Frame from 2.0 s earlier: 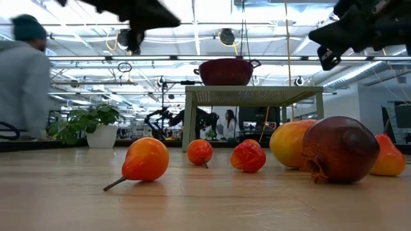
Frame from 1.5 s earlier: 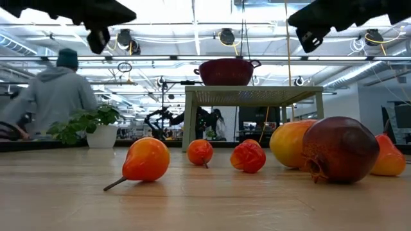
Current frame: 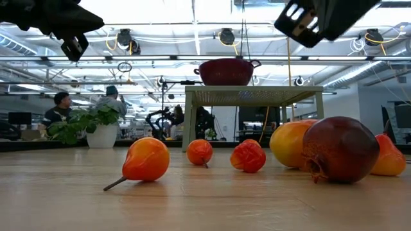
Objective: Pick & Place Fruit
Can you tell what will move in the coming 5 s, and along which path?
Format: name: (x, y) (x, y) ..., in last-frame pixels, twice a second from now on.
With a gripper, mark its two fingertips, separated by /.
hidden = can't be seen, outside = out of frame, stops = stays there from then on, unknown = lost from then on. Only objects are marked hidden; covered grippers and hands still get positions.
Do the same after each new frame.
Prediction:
robot's right gripper: (321, 52)/(320, 53) (304, 53)/(297, 65) (316, 38)/(298, 68) (302, 20)/(287, 54) (340, 14)/(312, 51) (366, 96)/(336, 115) (348, 105)/(322, 119) (365, 96)/(336, 117) (345, 93)/(320, 122) (335, 66)/(303, 115) (342, 70)/(301, 115)

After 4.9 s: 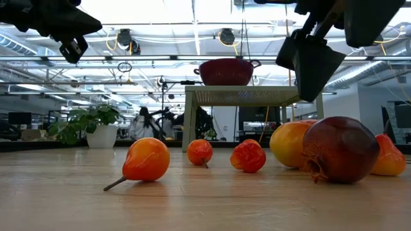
dark red pomegranate: (341, 150) (341, 150) (344, 150) (348, 150) (349, 150) (348, 150) (345, 144) (330, 110) (315, 77) (281, 52) (241, 29)
robot's right gripper: (339, 69)/(302, 115) (352, 70)/(302, 113) (352, 80)/(302, 119) (357, 146)/(302, 158) (379, 174)/(314, 176) (369, 175)/(306, 174) (368, 175)/(307, 174) (358, 175)/(313, 174) (335, 120)/(298, 135) (217, 2)/(221, 25) (219, 12)/(225, 21)

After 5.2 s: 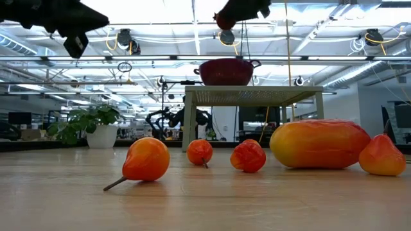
dark red pomegranate: (225, 20) (231, 40) (232, 63) hidden hidden hidden hidden hidden hidden hidden hidden
robot's right gripper: (222, 21)/(229, 26) (229, 42)/(235, 45) (233, 58)/(239, 61) (234, 67)/(240, 69) (234, 68)/(242, 71) (230, 54)/(239, 58) (238, 23)/(242, 31) outside outside (282, 29)/(273, 45) (317, 29)/(289, 56)

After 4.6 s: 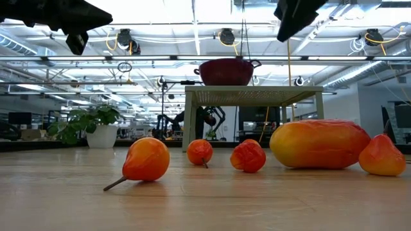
robot's right gripper: (291, 32)/(279, 50) (327, 38)/(294, 65) (339, 97)/(294, 110) (333, 92)/(292, 107) (337, 93)/(289, 108) (338, 92)/(287, 108) (329, 90)/(282, 107) (320, 81)/(277, 103) (323, 80)/(283, 106) (325, 83)/(286, 107) (320, 94)/(282, 114)

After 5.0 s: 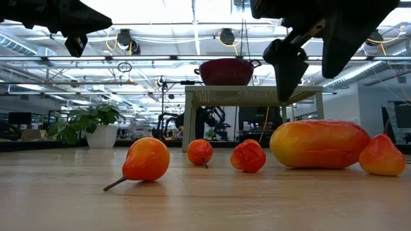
large red-yellow mango: (320, 144) (320, 144) (320, 144) (320, 144) (317, 136) (310, 115) (295, 88) (266, 52) (242, 25) (235, 34) (228, 42)
robot's left gripper: (112, 22)/(111, 20) (112, 23)/(111, 21) (112, 24)/(111, 22) (112, 24)/(111, 22) (112, 24)/(111, 22) (112, 24)/(111, 22) (112, 24)/(111, 22) (112, 25)/(112, 23) (114, 27)/(114, 25) (115, 28)/(114, 26) (115, 30)/(115, 28)
robot's right gripper: (320, 94)/(282, 114) (329, 132)/(287, 139) (342, 164)/(295, 162) (340, 169)/(294, 166) (330, 170)/(298, 166) (322, 158)/(302, 158) (274, 77)/(274, 92) (242, 33)/(252, 50) (237, 19)/(244, 33) (223, 34)/(230, 42) (225, 48)/(228, 47)

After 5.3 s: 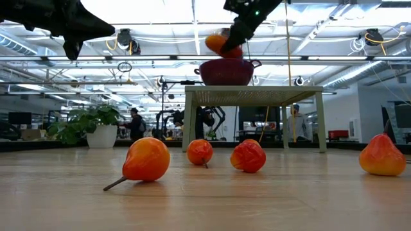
large red-yellow mango: (224, 47) (224, 51) (224, 54) (224, 57) (223, 64) hidden hidden hidden hidden hidden hidden
robot's right gripper: (224, 55)/(226, 52) (221, 67)/(221, 62) (221, 67)/(222, 62) (226, 69)/(226, 64) (226, 69)/(226, 62) (229, 66)/(229, 59) (231, 52)/(232, 44) (227, 24)/(231, 18) outside outside outside

